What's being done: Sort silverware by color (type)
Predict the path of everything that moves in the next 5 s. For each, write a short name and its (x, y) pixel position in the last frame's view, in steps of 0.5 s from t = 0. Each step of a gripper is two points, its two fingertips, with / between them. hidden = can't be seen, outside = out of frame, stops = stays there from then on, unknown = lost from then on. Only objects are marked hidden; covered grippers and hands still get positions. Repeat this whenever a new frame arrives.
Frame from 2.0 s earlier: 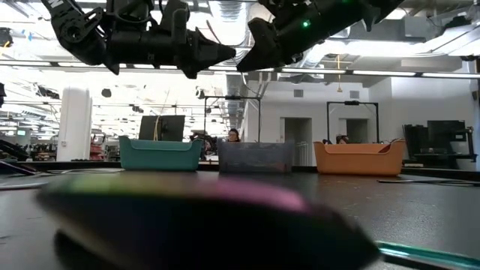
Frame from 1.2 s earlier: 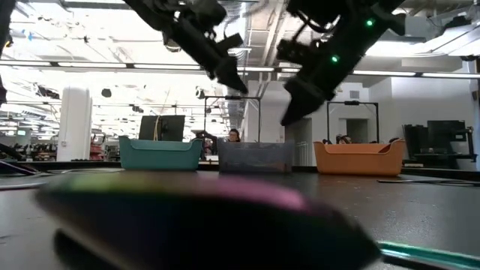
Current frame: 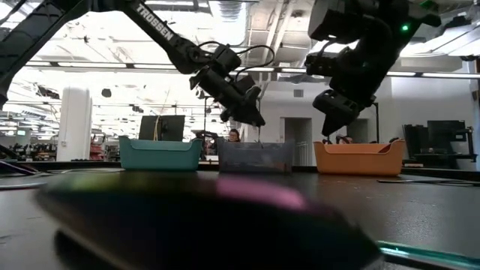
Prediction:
left gripper: (265, 124)/(251, 124) (238, 108)/(227, 112) (211, 92)/(203, 100) (193, 84)/(188, 96) (190, 59)/(189, 74) (165, 107)/(167, 105) (165, 104)/(163, 111) (167, 94)/(164, 107) (167, 94)/(164, 107) (159, 56)/(158, 72) (101, 98)/(97, 107)
right gripper: (323, 134)/(325, 136) (306, 123)/(309, 125) (290, 112)/(293, 115) (267, 101)/(272, 105) (241, 81)/(248, 90) (237, 75)/(244, 86) (237, 77)/(245, 88) (228, 98)/(236, 108) (215, 124)/(224, 134) (232, 69)/(239, 81) (234, 68)/(242, 80)

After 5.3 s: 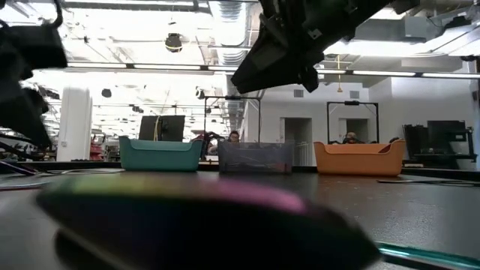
iridescent spoon: (217, 224) (217, 224) (217, 224) (217, 224) (220, 224) (225, 225) (230, 226) stops
left gripper: (51, 146)/(45, 147) (21, 162)/(13, 165) outside outside (11, 174)/(1, 174) outside outside (55, 154)/(53, 155) (94, 135)/(94, 134) (126, 113)/(128, 109) (136, 101)/(139, 96)
right gripper: (231, 79)/(241, 92) (230, 84)/(240, 96) (233, 92)/(242, 104) (238, 102)/(247, 113) (240, 105)/(250, 116) (240, 105)/(250, 116) (240, 106)/(250, 117) (242, 109)/(251, 119) (261, 104)/(269, 112) (331, 120)/(336, 124) (377, 146)/(382, 148)

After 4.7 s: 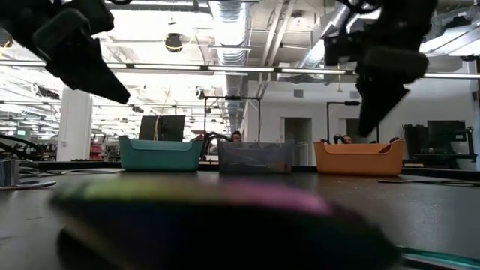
dark silver fork: (453, 181) (445, 181) (437, 181) (420, 180) (397, 180) (397, 180) (356, 152) (275, 69) (259, 59) (240, 70) (198, 94)
left gripper: (127, 102)/(130, 96) (142, 101)/(145, 96) (158, 100)/(160, 96) (159, 94)/(162, 88) (150, 85)/(155, 75) (168, 111)/(172, 106) (179, 103)/(182, 97) (229, 79)/(232, 70) (271, 63)/(276, 52) (250, 82)/(252, 77) (206, 104)/(208, 102)
right gripper: (359, 133)/(364, 137) (390, 154)/(394, 156) (420, 174)/(424, 176) (399, 166)/(403, 169) (343, 140)/(347, 143) (367, 181)/(372, 184) (342, 158)/(345, 160) (271, 46)/(272, 49) (258, 32)/(259, 37) (260, 36)/(261, 41) (260, 41)/(263, 48)

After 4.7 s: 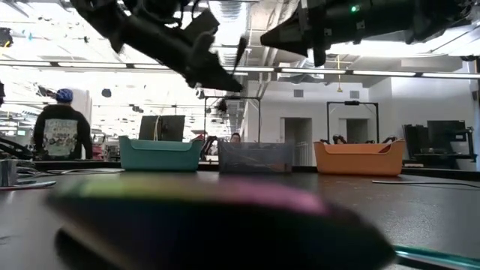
dark silver fork: (232, 75) (175, 107) hidden hidden hidden hidden hidden hidden hidden hidden hidden
left gripper: (241, 90)/(242, 87) (183, 113)/(185, 112) (159, 131)/(161, 129) (152, 128)/(158, 125) (143, 112)/(155, 109) (133, 96)/(151, 93) (129, 85)/(151, 99) (137, 76)/(156, 109) (163, 87)/(152, 104) (154, 104)/(131, 110) (93, 128)/(82, 130)
right gripper: (260, 38)/(262, 43) (260, 43)/(264, 51) (261, 50)/(267, 60) (263, 66)/(269, 75) (265, 86)/(271, 95) (266, 105)/(272, 114) (268, 114)/(275, 124) (273, 112)/(282, 123) (306, 109)/(311, 117) (335, 116)/(339, 121) (360, 138)/(365, 143)

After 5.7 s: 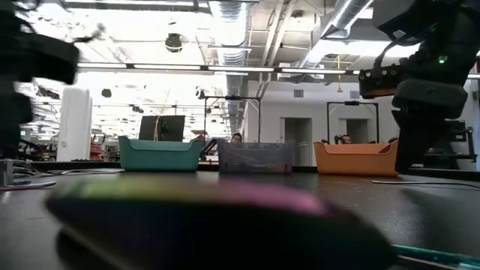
shiny fork with orange-tinted handle: (7, 174) (7, 174) (12, 174) (20, 173) (21, 174) (41, 182) (45, 184) stops
left gripper: (7, 162)/(15, 159) (3, 172)/(10, 169) (21, 174)/(27, 173) (60, 139)/(63, 137) (33, 177)/(39, 175) (66, 173)/(70, 172) (103, 157)/(106, 154) (94, 154)/(107, 156) (73, 159)/(98, 171) (83, 160)/(100, 168) (81, 159)/(99, 168)
right gripper: (395, 170)/(401, 173) (388, 168)/(394, 172) (387, 169)/(393, 173) (389, 169)/(395, 173) (389, 169)/(395, 173) (369, 161)/(375, 165) (332, 146)/(339, 152) stops

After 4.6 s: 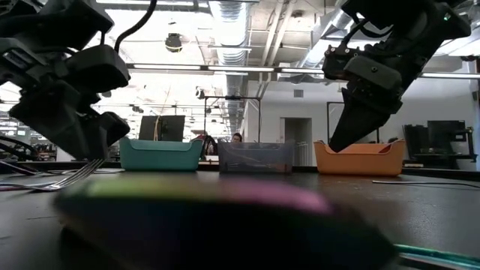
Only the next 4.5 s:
shiny fork with orange-tinted handle: (45, 184) (45, 184) (48, 184) (61, 179) (166, 94) (196, 53) (194, 39) (194, 46) (198, 51) (199, 51)
left gripper: (85, 160)/(101, 168) (83, 160)/(100, 167) (94, 173)/(110, 172) (116, 173)/(126, 169) (196, 66)/(199, 63) (214, 16)/(216, 13) (215, 3)/(217, 1) stops
right gripper: (329, 146)/(336, 152) (329, 146)/(336, 152) (329, 146)/(337, 153) (327, 145)/(334, 152) (271, 79)/(277, 90) (247, 35)/(252, 51) (211, 29)/(218, 45) (202, 41)/(209, 52) (202, 41)/(209, 52) (193, 37)/(202, 49)

